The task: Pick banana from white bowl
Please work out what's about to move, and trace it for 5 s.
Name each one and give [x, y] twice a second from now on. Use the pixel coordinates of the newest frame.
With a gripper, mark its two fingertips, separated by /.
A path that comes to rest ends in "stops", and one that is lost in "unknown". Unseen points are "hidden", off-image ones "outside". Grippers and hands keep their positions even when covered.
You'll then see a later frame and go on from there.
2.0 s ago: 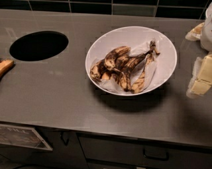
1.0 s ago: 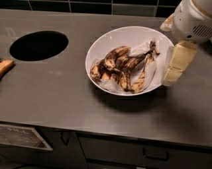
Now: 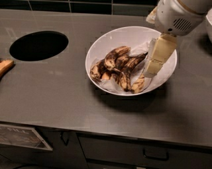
robot gripper with yellow fingers: [149, 76]/[148, 21] [140, 74]/[143, 19] [131, 75]/[135, 20] [125, 70]/[129, 30] [122, 69]/[125, 36] [118, 70]/[121, 37] [118, 74]/[121, 31] [116, 77]/[119, 30] [108, 79]/[111, 43] [110, 78]/[114, 40] [111, 78]/[117, 38]

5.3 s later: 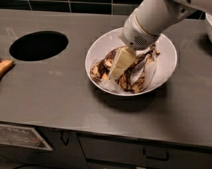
robot gripper with yellow fingers: [113, 78]/[120, 37] [111, 80]/[120, 38] [106, 80]/[118, 45] [105, 81]/[119, 44] [105, 82]/[120, 44] [100, 80]/[119, 45] [98, 79]/[119, 47] [99, 76]/[118, 50] [100, 75]/[118, 51] [101, 74]/[117, 53] [105, 70]/[115, 55]

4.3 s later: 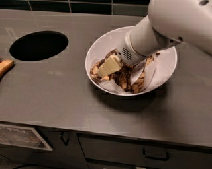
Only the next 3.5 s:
brown spotted banana: [115, 58] [115, 58] [115, 57] [115, 57] [116, 55] [120, 52] [125, 51] [129, 50]
robot gripper with yellow fingers: [100, 75]/[118, 52] [104, 71]/[116, 55] [105, 70]/[115, 56] [106, 69]/[115, 56] [107, 64]/[115, 53] [113, 57]/[120, 48] [120, 54]/[125, 45] [126, 53]/[129, 43]

